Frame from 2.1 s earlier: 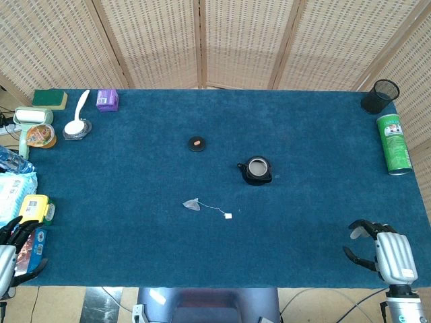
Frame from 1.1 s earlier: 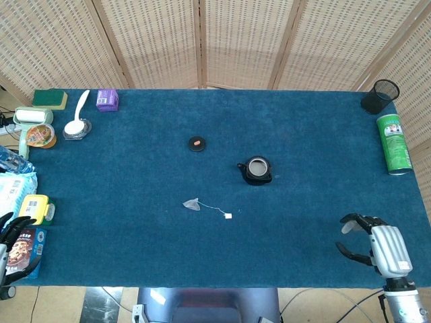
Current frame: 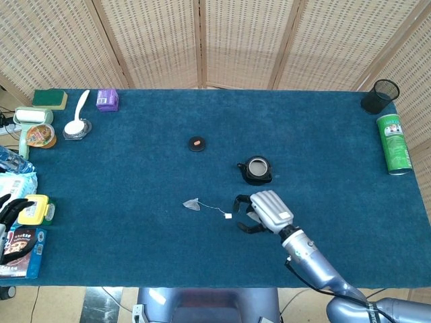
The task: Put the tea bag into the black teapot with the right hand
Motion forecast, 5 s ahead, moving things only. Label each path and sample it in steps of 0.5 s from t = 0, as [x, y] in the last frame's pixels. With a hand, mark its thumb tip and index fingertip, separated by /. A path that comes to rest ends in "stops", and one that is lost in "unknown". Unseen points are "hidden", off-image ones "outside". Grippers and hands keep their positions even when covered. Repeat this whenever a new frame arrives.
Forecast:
right robot hand: [238, 224]/[236, 211] [224, 217]/[223, 212] [226, 219]/[224, 213] [226, 217]/[225, 212] [225, 217]/[225, 212] [227, 217]/[227, 213] [228, 217]/[228, 213] [228, 218]/[227, 213] [227, 218]/[227, 214] [227, 216]/[228, 212] [231, 204]/[232, 200]

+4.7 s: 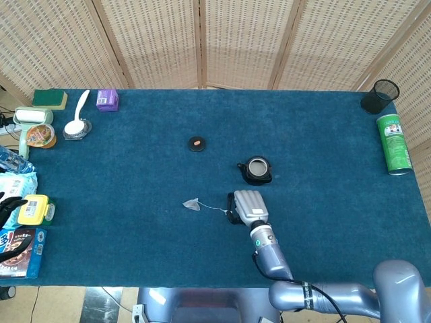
tea bag: [195, 205] [205, 201] [237, 193] [238, 173] [242, 165] [254, 164] [261, 164] [256, 165] [257, 166] stops
left robot hand: [31, 236]/[28, 201] [40, 240]/[38, 205] [51, 246]/[49, 210] [53, 248]/[51, 212] [53, 247]/[52, 211] [54, 246]/[53, 211] [55, 246]/[53, 211] [53, 247]/[52, 213] [51, 248]/[50, 214] [53, 249]/[51, 214] [55, 249]/[53, 214]
right robot hand: [228, 213]/[229, 209] [233, 198]/[234, 193] [239, 180]/[241, 176] [248, 158]/[250, 153] [258, 150]/[260, 145] [263, 150]/[265, 145] [264, 151]/[266, 147] [253, 160]/[255, 155] [256, 166]/[258, 161] [276, 168]/[276, 160] [290, 166]/[287, 149]

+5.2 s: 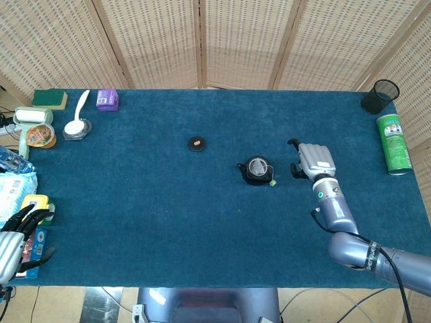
right robot hand: [292, 164]/[288, 143] [271, 175]/[261, 153] [264, 171]/[249, 162] [267, 176]/[258, 168] [268, 175]/[259, 166] [266, 177]/[257, 169] [269, 176]/[261, 168] [269, 174]/[260, 167] [265, 167]/[256, 154] [280, 168]/[274, 143] [296, 183]/[294, 154]

